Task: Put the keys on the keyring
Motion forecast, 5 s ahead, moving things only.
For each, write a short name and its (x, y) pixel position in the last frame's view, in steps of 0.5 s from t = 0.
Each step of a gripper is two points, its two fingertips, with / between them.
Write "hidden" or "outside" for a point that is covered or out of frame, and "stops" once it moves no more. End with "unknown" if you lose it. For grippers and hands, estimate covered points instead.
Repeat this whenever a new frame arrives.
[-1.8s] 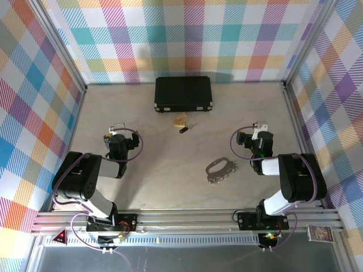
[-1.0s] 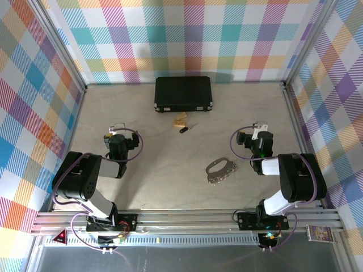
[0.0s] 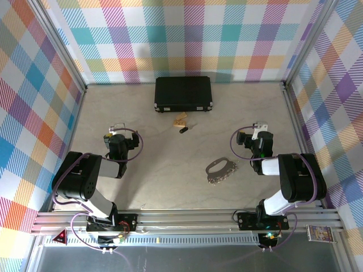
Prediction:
robot's left gripper: (112, 134)/(131, 131) (112, 134)/(131, 131) (111, 129)/(131, 127) (137, 130)/(156, 129) (185, 155)/(200, 160) (201, 169)/(213, 175) (217, 162)/(227, 167) (226, 155)/(232, 158) (232, 158)/(237, 161) (235, 159)/(239, 161) (235, 162)/(237, 165)
robot's right gripper: (242, 132)/(261, 133) (242, 132)/(261, 133) (246, 121)/(266, 124) (244, 128)/(262, 135) (236, 148)/(253, 156) (237, 150)/(253, 160) (241, 152)/(254, 166) (249, 148)/(258, 164) stops

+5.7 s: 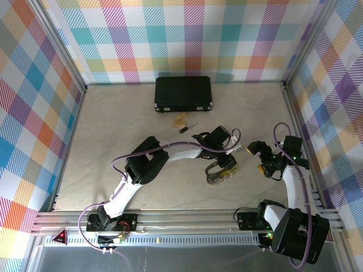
metal keyring holder plate: (221, 172) (221, 172) (221, 172) (221, 172) (222, 172) (209, 173) (199, 172) (196, 175) stops
robot's left gripper: (233, 162)/(235, 165) (234, 163)/(236, 166) (235, 164)/(237, 167) (236, 164)/(237, 165) (237, 165)/(237, 165) (217, 159)/(217, 159) (201, 156)/(205, 158) (193, 154)/(197, 156) (195, 159)/(199, 161) stops
robot's right gripper: (249, 149)/(258, 165) (249, 149)/(258, 165) (249, 149)/(258, 165) (251, 148)/(260, 164) (252, 147)/(262, 163) (253, 147)/(263, 163) (242, 150)/(254, 163) (239, 149)/(253, 161) (238, 148)/(252, 159) stops

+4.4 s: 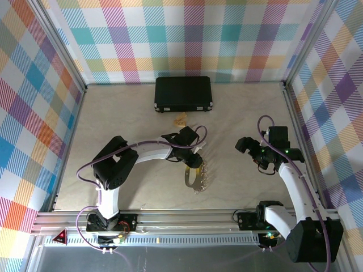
metal keyring holder plate: (196, 175) (196, 175) (196, 175) (197, 175) (197, 175) (196, 175) (192, 146) (195, 151) (194, 157) (192, 147) (192, 145)
robot's left gripper: (196, 161)/(200, 164) (197, 159)/(200, 161) (199, 157)/(201, 159) (200, 157)/(202, 158) (203, 156)/(204, 157) (202, 157)/(202, 157) (197, 141)/(197, 142) (195, 132)/(195, 132) (194, 136)/(194, 136) stops
robot's right gripper: (237, 147)/(252, 158) (238, 146)/(253, 157) (238, 147)/(253, 158) (239, 147)/(254, 158) (239, 147)/(254, 158) (240, 146)/(256, 156) (229, 135)/(244, 139) (203, 141)/(211, 127) (198, 152)/(204, 134) (196, 156)/(198, 142) (195, 161)/(196, 148)

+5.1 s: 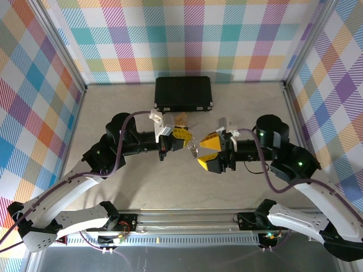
metal keyring holder plate: (192, 146) (186, 155) (189, 158) (189, 154) (187, 154) (188, 158) (188, 155) (191, 152) (190, 155) (187, 156) (186, 156)
robot's left gripper: (191, 136)/(191, 137) (189, 141)/(189, 141) (189, 142)/(189, 143) (189, 142)/(189, 142) (189, 142)/(189, 143) (189, 143)/(189, 143) (188, 139)/(189, 143) (187, 136)/(188, 145) (188, 140)/(188, 145) (188, 144)/(188, 144) (187, 145)/(187, 145)
robot's right gripper: (198, 159)/(200, 145) (198, 149)/(201, 137) (193, 147)/(194, 140) (191, 147)/(192, 142) (190, 146)/(190, 143) (190, 145)/(190, 144) (192, 143)/(192, 143) (192, 144)/(192, 144) (191, 145)/(191, 144) (190, 145)/(190, 144) (187, 151)/(194, 130)

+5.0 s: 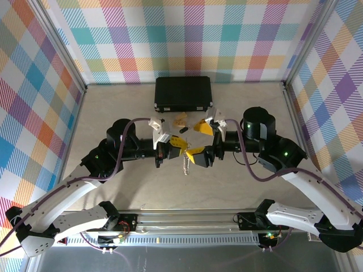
metal keyring holder plate: (186, 156) (181, 159) (172, 154) (167, 152) (165, 150) (165, 149) (164, 149) (163, 150) (163, 150) (163, 150) (166, 150)
key with black tag: (187, 129) (187, 129) (187, 129) (187, 129) (187, 129) (187, 129) (187, 129) (192, 136) (199, 145) (206, 154) (207, 154)
robot's left gripper: (187, 145)/(187, 145) (179, 146)/(180, 146) (166, 142)/(167, 142) (161, 140)/(161, 140) (160, 137)/(160, 137) (160, 137)/(160, 137) (160, 137)/(160, 137) (159, 136)/(159, 137) (159, 136)/(159, 137) (159, 137)/(159, 137) (162, 137)/(162, 138)
robot's right gripper: (187, 151)/(194, 129) (193, 123)/(209, 114) (186, 129)/(202, 126) (181, 126)/(193, 124) (180, 130)/(193, 127) (178, 128)/(191, 125) (176, 128)/(187, 125) (180, 137)/(191, 134) (189, 157)/(200, 155) (194, 155)/(206, 153) (204, 149)/(214, 149)

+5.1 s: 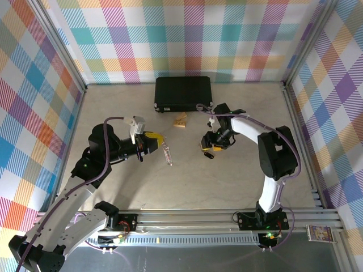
key with black tag: (207, 154) (207, 154) (207, 154) (207, 154) (206, 154) (199, 152) (191, 151) (183, 149) (179, 145) (175, 140) (172, 138)
robot's right gripper: (204, 149)/(213, 150) (204, 151)/(210, 152) (204, 151)/(207, 151) (205, 151)/(206, 151) (205, 152)/(205, 152) (203, 144)/(203, 144) (193, 138)/(193, 138) (183, 142)/(183, 142) (179, 136)/(179, 136) (177, 135)/(177, 135) (174, 133)/(174, 132)

